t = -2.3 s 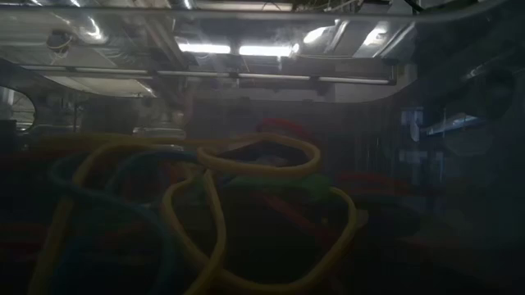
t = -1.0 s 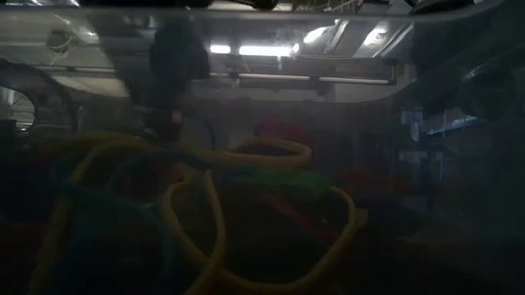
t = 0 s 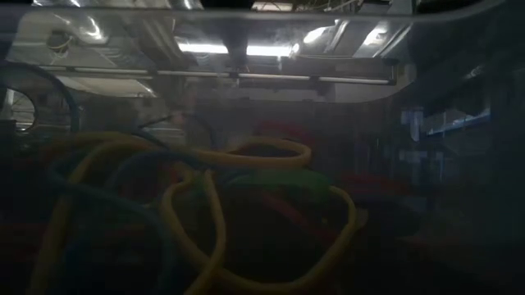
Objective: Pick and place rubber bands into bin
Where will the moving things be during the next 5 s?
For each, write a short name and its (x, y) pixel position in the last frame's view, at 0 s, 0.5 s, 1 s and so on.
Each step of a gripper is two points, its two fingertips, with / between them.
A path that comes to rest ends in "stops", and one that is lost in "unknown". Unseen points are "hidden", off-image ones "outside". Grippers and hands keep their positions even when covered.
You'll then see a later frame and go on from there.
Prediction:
green rubber band: hidden hidden hidden hidden hidden hidden hidden (448, 4) hidden (160, 143) (161, 142)
robot's left gripper: (241, 65)/(241, 64) (197, 92)/(197, 91) (143, 101)/(143, 101) (136, 87)/(136, 87) (135, 86)/(135, 86) (132, 84)/(132, 84) (132, 85)/(132, 84) (131, 85)/(131, 85) (109, 97)/(109, 97) stops
robot's right gripper: (405, 116)/(405, 117) (356, 45)/(356, 53) (313, 50)/(322, 59) (395, 120)/(417, 123) outside outside outside outside outside (187, 117)/(188, 118) (185, 118)/(228, 136)

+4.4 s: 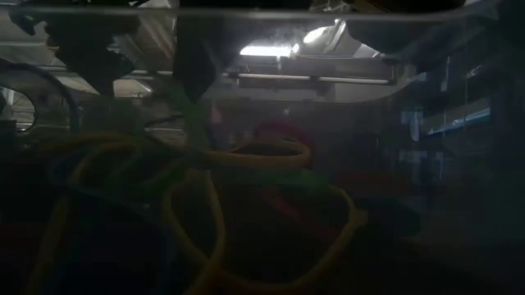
robot's left gripper: (110, 96)/(109, 96) (110, 96)/(109, 96) (110, 96)/(109, 96) (110, 96)/(110, 96) (126, 88)/(126, 88) (154, 76)/(154, 76) (180, 79)/(179, 79) (246, 106)/(247, 106) (240, 174)/(246, 176) (233, 205)/(235, 207) (225, 173)/(225, 173)
robot's right gripper: (186, 113)/(186, 113) (188, 119)/(220, 133) (225, 59)/(286, 83) (369, 13)/(400, 22) (390, 68)/(391, 68) (437, 125)/(437, 125) (495, 142)/(495, 143) (503, 162)/(504, 163) (490, 154)/(490, 155) (484, 150)/(485, 151) (480, 147)/(481, 149)

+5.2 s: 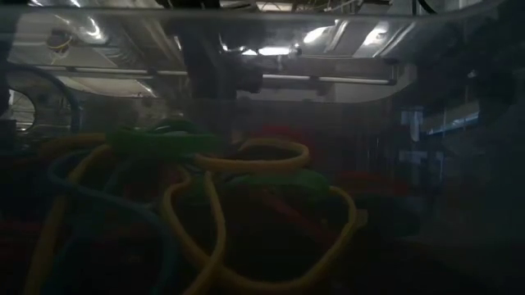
yellow rubber band: hidden hidden hidden hidden hidden (244, 119) (244, 130) (244, 141) stops
robot's left gripper: (229, 155)/(229, 155) (229, 103)/(229, 103) (247, 6)/(247, 6) outside outside outside (228, 129)/(235, 116) (177, 24)/outside (168, 52)/(168, 51) (113, 77)/(113, 77) (105, 60)/(105, 60)
robot's right gripper: (480, 147)/(480, 148) (477, 145)/(478, 146) (477, 145)/(478, 146) (478, 149)/(479, 151) (488, 166)/(489, 168) outside outside outside (461, 68)/(460, 70) (436, 88)/(437, 88) outside

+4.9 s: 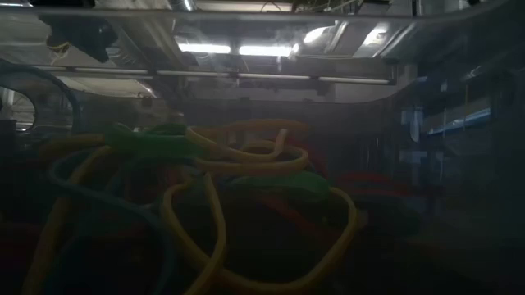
wide green rubber band: hidden hidden hidden hidden hidden hidden (320, 2) (254, 2) (266, 78) (273, 138) (275, 138)
robot's left gripper: (104, 61)/(104, 61) (107, 58)/(107, 58) (114, 60)/(114, 60) (118, 61)/(118, 61) (118, 61)/(118, 61) (114, 60)/(114, 60) (113, 60)/(113, 60) (113, 60)/(112, 60) (128, 26)/(128, 26) (117, 29)/(116, 29) (139, 34)/(139, 34)
robot's right gripper: outside outside outside outside (522, 108)/(522, 108) (426, 31)/(426, 31) outside outside (256, 12)/(256, 12) outside/(321, 11) outside

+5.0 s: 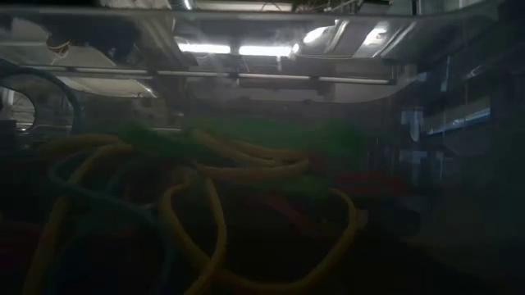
robot's left gripper: (139, 34)/(139, 34) (129, 46)/(129, 46) (134, 65)/(134, 65) stops
robot's right gripper: outside outside/(344, 13) outside/(355, 17) outside (390, 44)/(391, 44) (389, 100)/(389, 101) (419, 158)/(420, 158) (413, 190)/(411, 188) (402, 205)/(401, 204) (407, 174)/(407, 174) (382, 57)/(382, 57)

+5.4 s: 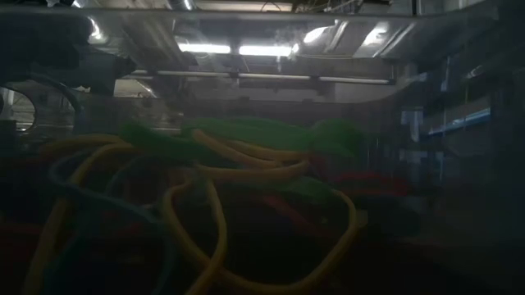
green rubber band: (168, 144) (168, 144) (170, 149) (172, 154) (168, 161) (166, 166) stops
yellow rubber band: (249, 148) (249, 148) (258, 149) (267, 149) (264, 152) stops
wide green rubber band: (275, 138) (275, 138) (310, 150) (345, 162) (339, 180) (336, 191) stops
wide blue rubber band: hidden hidden hidden (256, 152) (251, 158) (249, 163) stops
robot's right gripper: outside outside (233, 151)/(233, 151) (273, 196)/(281, 198) (264, 25)/(286, 57) outside/(439, 1) outside outside outside outside outside

